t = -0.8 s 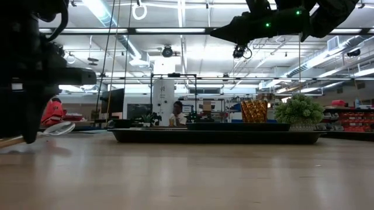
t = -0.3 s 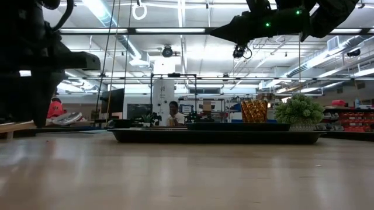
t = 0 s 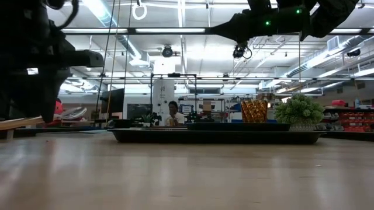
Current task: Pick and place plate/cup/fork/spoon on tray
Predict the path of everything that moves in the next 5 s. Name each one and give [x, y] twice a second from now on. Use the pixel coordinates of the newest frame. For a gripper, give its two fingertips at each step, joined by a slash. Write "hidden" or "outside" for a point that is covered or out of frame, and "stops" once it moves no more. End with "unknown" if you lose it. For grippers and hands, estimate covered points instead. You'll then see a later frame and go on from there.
metal spoon with wooden handle: [43, 118] [79, 102] [130, 99] hidden hidden hidden hidden hidden hidden hidden hidden
robot's left gripper: [38, 120]/[48, 120] [76, 103]/[84, 103] [126, 101]/[132, 100] [148, 120]/[153, 119] [145, 134]/[151, 133] [145, 124]/[157, 123] [146, 88]/[153, 91] [148, 76]/[151, 81] [126, 48]/[125, 51] [109, 12]/[100, 4] outside
robot's right gripper: [211, 30]/[213, 29] [211, 28]/[212, 28] [210, 25]/[211, 25] [209, 23]/[210, 23] [209, 23]/[210, 23] [209, 24]/[210, 24] [213, 23]/[215, 23] outside [256, 10]/[257, 13] [280, 23]/[280, 25] [283, 29]/[283, 29]

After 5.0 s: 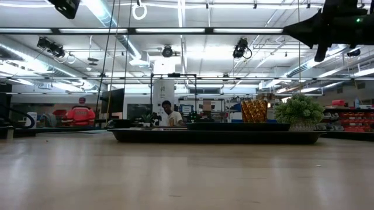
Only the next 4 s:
robot's left gripper: outside outside outside outside [56, 27]/[32, 15] stops

